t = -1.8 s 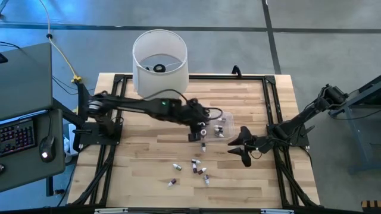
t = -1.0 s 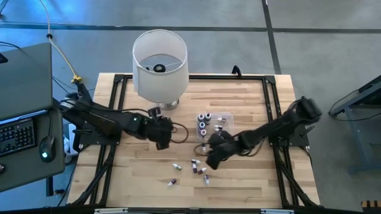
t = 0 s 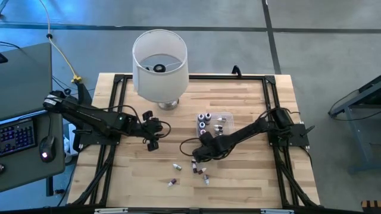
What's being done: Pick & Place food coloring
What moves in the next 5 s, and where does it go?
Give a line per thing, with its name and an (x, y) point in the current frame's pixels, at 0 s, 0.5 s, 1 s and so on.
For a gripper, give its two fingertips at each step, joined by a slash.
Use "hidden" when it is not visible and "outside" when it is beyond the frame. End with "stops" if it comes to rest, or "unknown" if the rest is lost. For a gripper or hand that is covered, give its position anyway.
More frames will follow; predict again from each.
blue food coloring bottle: (207, 180) (207, 180) (207, 180) (207, 180) (207, 180) (207, 180) (207, 180) (207, 180) (206, 179) (204, 179) (206, 170)
robot's right gripper: (204, 148)/(209, 145) (203, 145)/(207, 142) (206, 148)/(208, 146) (218, 127)/(221, 124) (217, 132)/(220, 128) (207, 148)/(209, 143) (206, 182)/(204, 177) (208, 181)/(205, 176) (207, 181)/(203, 178) (206, 180)/(201, 177) (204, 180)/(201, 178)

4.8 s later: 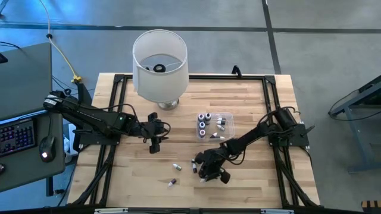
blue food coloring bottle: (204, 179) (208, 157) (212, 139) (214, 135) (216, 131) (217, 128) stops
red food coloring bottle: (202, 171) (202, 170) (202, 170) (202, 170) (202, 170) (202, 170) (203, 165) (205, 155) (204, 151) stops
robot's left gripper: (168, 132)/(169, 138) (168, 131)/(169, 138) (168, 131)/(169, 138) (168, 131)/(169, 138) (168, 131)/(169, 137) (168, 132)/(169, 138) (168, 132)/(169, 138) (168, 132)/(169, 138) (168, 137)/(169, 143) stops
robot's right gripper: (205, 181)/(201, 177) (203, 178)/(201, 176) (216, 133)/(216, 129) (215, 134)/(214, 130) (200, 171)/(197, 166) (201, 173)/(199, 169) (201, 172)/(199, 169) (212, 143)/(212, 140) (215, 133)/(215, 133) (203, 159)/(202, 153) (204, 153)/(205, 147)

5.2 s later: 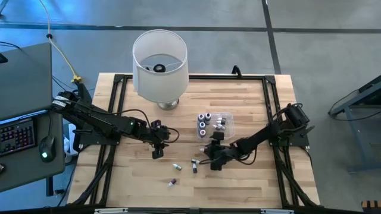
red food coloring bottle: (205, 151) (205, 151) (223, 137) (219, 133) (220, 133) (221, 134) (220, 134) (220, 134) (220, 134) hidden (221, 133)
light green food coloring bottle: (177, 167) (177, 167) (177, 167) (177, 167) (177, 167) (177, 167) (178, 166) (196, 156) hidden hidden hidden
robot's left gripper: (168, 140)/(169, 146) (168, 140)/(169, 146) (169, 140)/(169, 146) (174, 150)/(173, 156) (175, 158)/(173, 164) (179, 163)/(176, 168) (181, 163)/(179, 167) (197, 158)/(196, 161) (220, 128)/(220, 131) (221, 129)/(221, 133) (213, 121)/(213, 127)
robot's right gripper: (205, 152)/(205, 147) (204, 152)/(205, 150) (218, 131)/(218, 129) (221, 133)/(222, 129) (220, 139)/(221, 134) (220, 130)/(221, 125) (221, 130)/(222, 126) (228, 124)/(230, 120) (245, 123)/(249, 119) (247, 119)/(250, 116) (241, 122)/(244, 118)

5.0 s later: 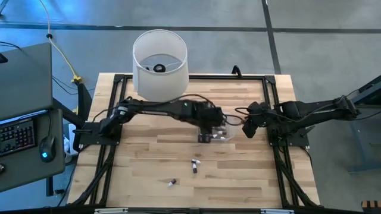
robot's left gripper: (213, 121)/(213, 127) (182, 121)/(183, 129) (171, 160)/(172, 167) (167, 177)/(166, 183) (170, 174)/(170, 180) stops
robot's right gripper: (241, 122)/(244, 118) (239, 126)/(242, 122) (233, 130)/(235, 126) (227, 125)/(229, 121) (224, 125)/(226, 120) (198, 163)/(198, 157) (196, 165)/(197, 160) (195, 163)/(196, 158) (200, 159)/(201, 157) (222, 130)/(223, 128) (220, 133)/(222, 128)

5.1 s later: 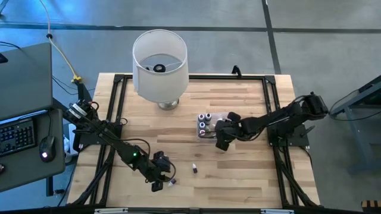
robot's right gripper: (218, 133)/(221, 128) (203, 151)/(204, 144) (189, 171)/(190, 165) (191, 169)/(193, 163) (196, 168)/(198, 163) (199, 170)/(200, 165) (202, 169)/(203, 165) (211, 141)/(212, 139) (223, 132)/(225, 129) stops

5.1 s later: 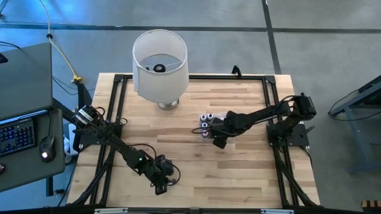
purple food coloring bottle: (172, 182) (172, 182) (171, 182) hidden hidden hidden (218, 130) stops
robot's left gripper: (171, 176)/(171, 182) (173, 177)/(173, 184) (174, 176)/(174, 182) (174, 175)/(174, 178) (200, 156)/(200, 159) (222, 130)/(222, 133) (220, 125)/(220, 131) (198, 115)/(199, 123) (153, 119)/(154, 127) (149, 120)/(149, 127) (148, 117)/(149, 124)
robot's right gripper: (220, 132)/(223, 127) (213, 133)/(217, 127) (211, 132)/(214, 126) (212, 133)/(216, 127) (232, 142)/(234, 138) (241, 151)/(242, 149) (241, 150)/(242, 149) (243, 149)/(243, 148) (243, 147)/(242, 145) (244, 142)/(243, 140) (242, 132)/(242, 131)

